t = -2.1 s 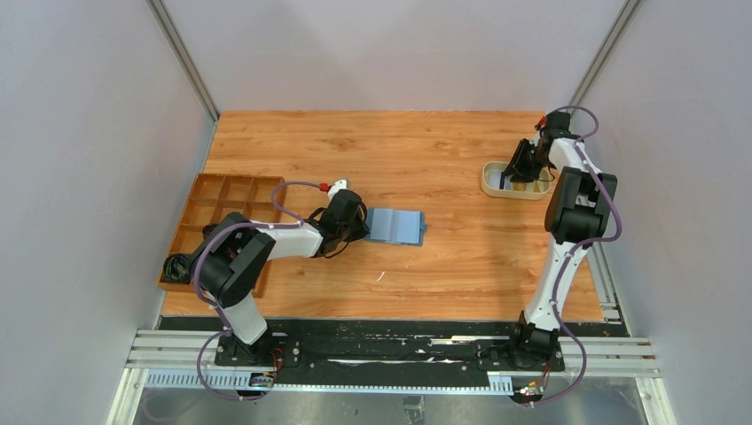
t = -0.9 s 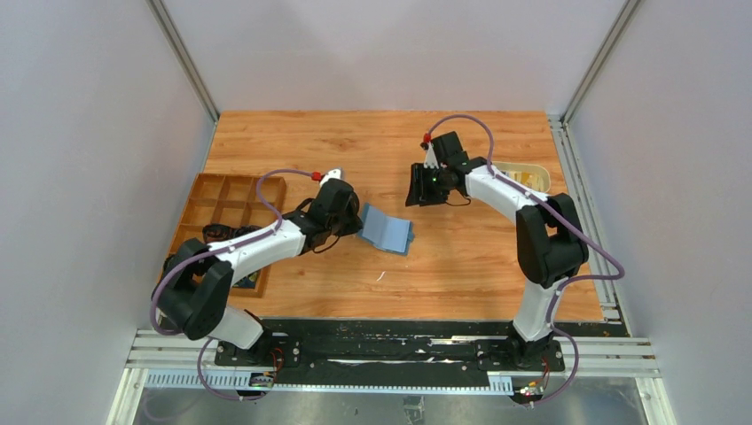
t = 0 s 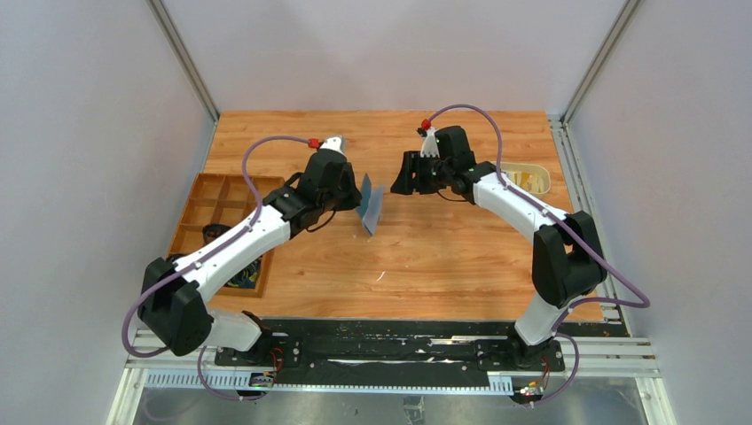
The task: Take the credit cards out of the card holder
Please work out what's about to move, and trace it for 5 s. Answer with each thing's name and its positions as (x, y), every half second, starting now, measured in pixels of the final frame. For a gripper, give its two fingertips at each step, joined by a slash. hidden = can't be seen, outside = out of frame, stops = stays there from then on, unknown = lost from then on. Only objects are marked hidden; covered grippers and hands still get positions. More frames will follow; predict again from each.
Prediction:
robot's left gripper: (360, 195)/(360, 195) (360, 189)/(360, 189) (365, 183)/(365, 183) (377, 185)/(377, 185) (378, 185)/(378, 185) (374, 183)/(379, 185) (374, 184)/(382, 190) (376, 192)/(382, 196) (376, 188)/(383, 192) (375, 184)/(382, 188) (377, 184)/(380, 186)
robot's right gripper: (392, 189)/(406, 187) (392, 187)/(407, 179) (405, 186)/(412, 173) (392, 193)/(398, 177) (389, 203)/(390, 189) (390, 206)/(390, 206) (390, 209)/(390, 209) stops

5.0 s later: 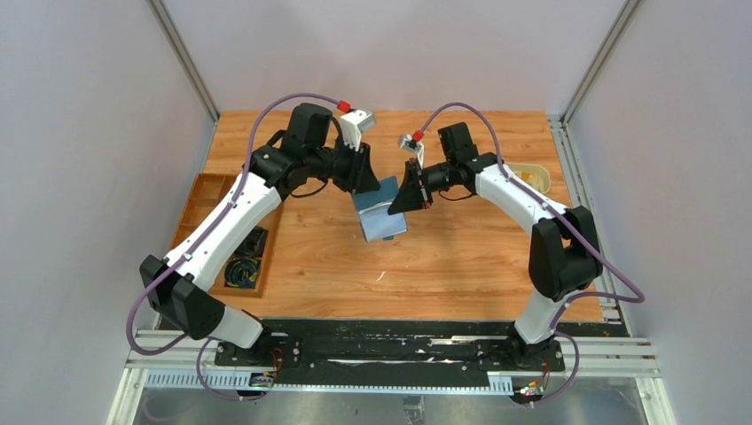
blue card holder: (380, 209) (378, 209) (372, 191) (382, 154) (387, 131) (390, 125) stops
robot's left gripper: (377, 184)/(381, 187) (379, 186)/(379, 186) (369, 173)/(369, 173) (372, 137)/(372, 137) (375, 116)/(375, 116) (376, 111)/(376, 111) (375, 107)/(375, 107) (380, 108)/(380, 108) (377, 108)/(377, 108) stops
robot's right gripper: (388, 212)/(388, 212) (387, 211)/(387, 211) (397, 183)/(406, 171) (400, 145)/(402, 145) (401, 134)/(395, 135) (398, 129)/(391, 129) (395, 126)/(387, 125) stops

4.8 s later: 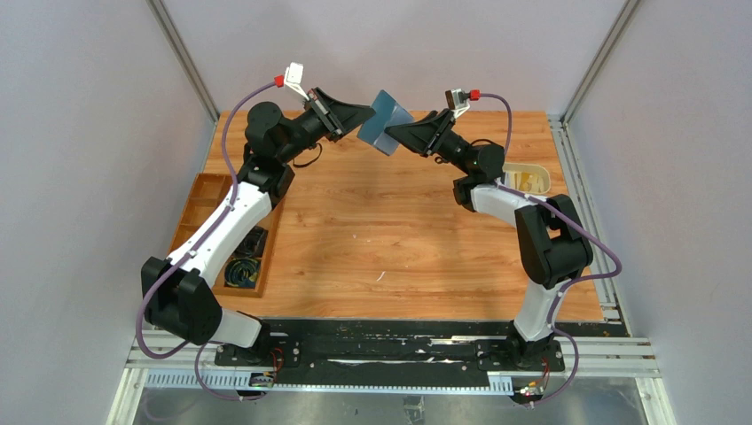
blue card holder: (385, 122) (384, 125) (384, 130) (383, 132) (380, 135) (377, 136) (366, 137) (353, 149) (357, 177) (371, 196) (375, 208)
white card with black stripe: hidden hidden hidden (394, 140) (390, 141) (387, 141) (403, 138) (455, 134) (486, 149) (500, 175) (502, 174)
robot's left gripper: (375, 110)/(375, 110) (374, 112)/(374, 112) (367, 113)/(367, 113) (365, 114)/(365, 114) (362, 115)/(362, 115) (361, 117)/(361, 117) (346, 113)/(346, 113) (340, 124)/(340, 124) (346, 157)/(346, 157) (368, 177)/(368, 177) (368, 184)/(368, 184)
robot's right gripper: (393, 128)/(387, 128) (392, 126)/(386, 125) (392, 125)/(387, 125) (389, 126)/(386, 127) (381, 130)/(380, 130) (378, 133)/(378, 133) (380, 139)/(380, 139) (446, 141)/(446, 141) (494, 150)/(494, 150) (511, 175)/(511, 175) (510, 173)/(510, 173)

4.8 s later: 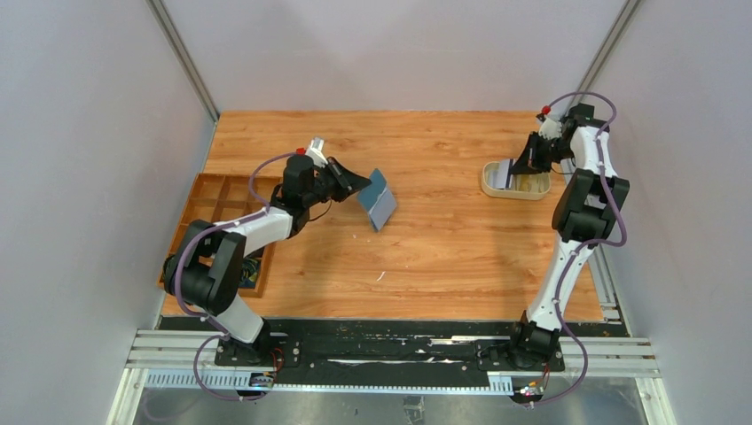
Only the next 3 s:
blue card holder: (377, 200) (371, 225) (367, 232) stops
robot's left gripper: (371, 181)/(371, 181) (351, 211)/(351, 211) (340, 223)/(344, 218) (320, 194)/(345, 178) (295, 176)/(325, 168) (288, 169)/(319, 163) (286, 169)/(318, 163)
robot's right gripper: (510, 172)/(510, 172) (507, 174)/(507, 174) (501, 170)/(506, 172) (503, 147)/(509, 149) (417, 167)/(438, 164) (412, 181)/(435, 177) (412, 183)/(436, 177)

